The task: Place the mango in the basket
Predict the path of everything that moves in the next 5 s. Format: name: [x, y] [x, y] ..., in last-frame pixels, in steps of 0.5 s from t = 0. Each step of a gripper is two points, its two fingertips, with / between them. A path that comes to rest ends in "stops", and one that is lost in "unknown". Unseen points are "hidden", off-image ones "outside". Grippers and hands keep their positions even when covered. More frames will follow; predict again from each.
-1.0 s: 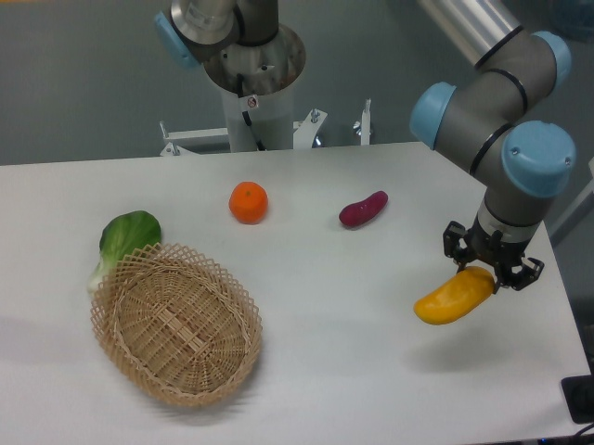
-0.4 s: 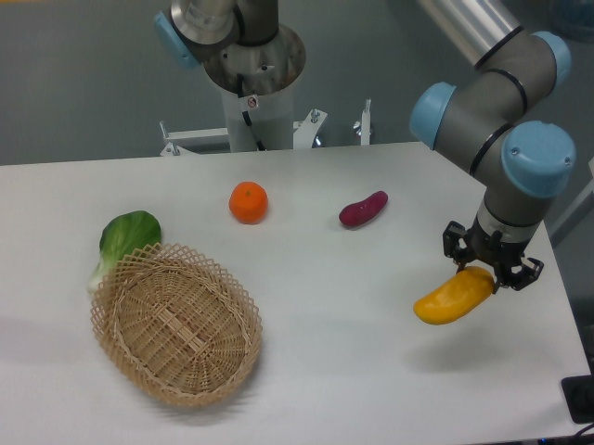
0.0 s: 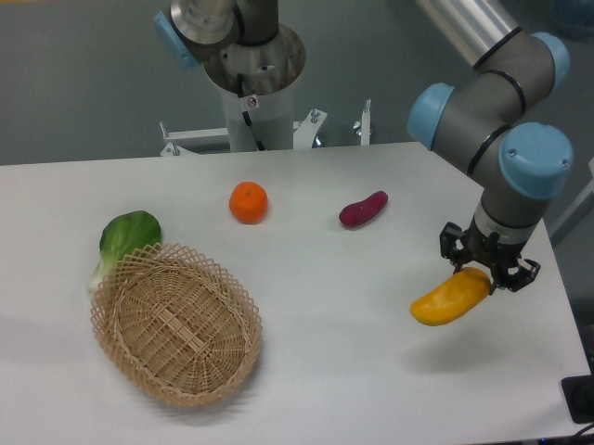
yellow mango: [450, 298] [425, 305] [354, 319] [278, 315] [202, 311] [165, 305] [159, 297] [164, 297] stops
gripper: [488, 287]/[462, 274] [463, 295]/[437, 282] [392, 312]/[369, 296] [307, 304]/[287, 287] [229, 297]/[213, 278] [201, 308]/[182, 285] [204, 303]/[174, 266] [262, 298]/[222, 267] [347, 294]/[299, 269] [432, 275]/[384, 249] [495, 268]/[448, 238]

